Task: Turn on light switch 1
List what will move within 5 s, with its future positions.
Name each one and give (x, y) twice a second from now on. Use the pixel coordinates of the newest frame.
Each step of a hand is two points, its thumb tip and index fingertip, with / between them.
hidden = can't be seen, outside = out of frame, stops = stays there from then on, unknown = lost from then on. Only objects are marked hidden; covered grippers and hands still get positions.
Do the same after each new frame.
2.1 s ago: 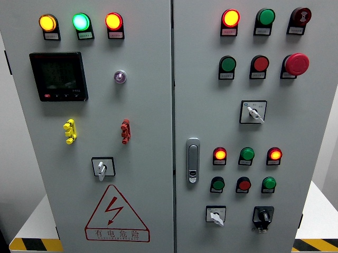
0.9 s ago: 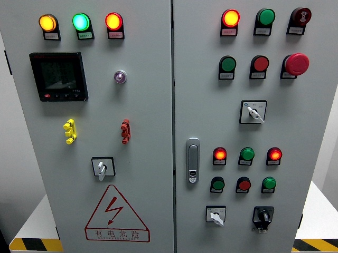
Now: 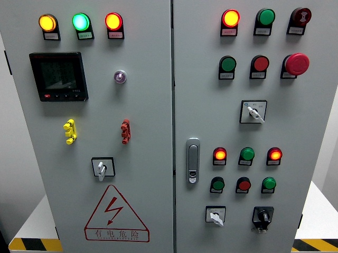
grey five-fingered robot hand: outside outside outside (93, 252)/(93, 246) (103, 226)/(101, 218) (111, 207)/(108, 201) (106, 198)/(101, 196) (100, 184)/(94, 183) (101, 174)/(94, 177) (103, 172)/(96, 175) (104, 171)/(97, 175)

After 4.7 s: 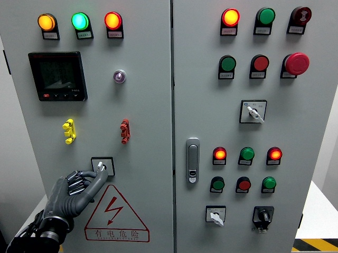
grey five-fingered robot hand: (105, 171)/(97, 175) (104, 171)/(96, 175) (106, 171)/(98, 176) (108, 170)/(98, 175) (109, 169)/(98, 174) (109, 168)/(99, 174) (109, 167)/(99, 174) (110, 166)/(99, 174) (109, 164)/(99, 173) (107, 164)/(99, 173) (105, 164)/(99, 172)

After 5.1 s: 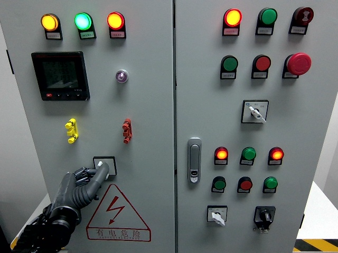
grey five-fingered robot hand: (105, 164)/(99, 172) (103, 165)/(97, 173) (101, 165)/(97, 173) (105, 165)/(96, 173) (107, 170)/(97, 179) (100, 186)/(91, 194) (95, 204)/(88, 210) outside outside outside outside

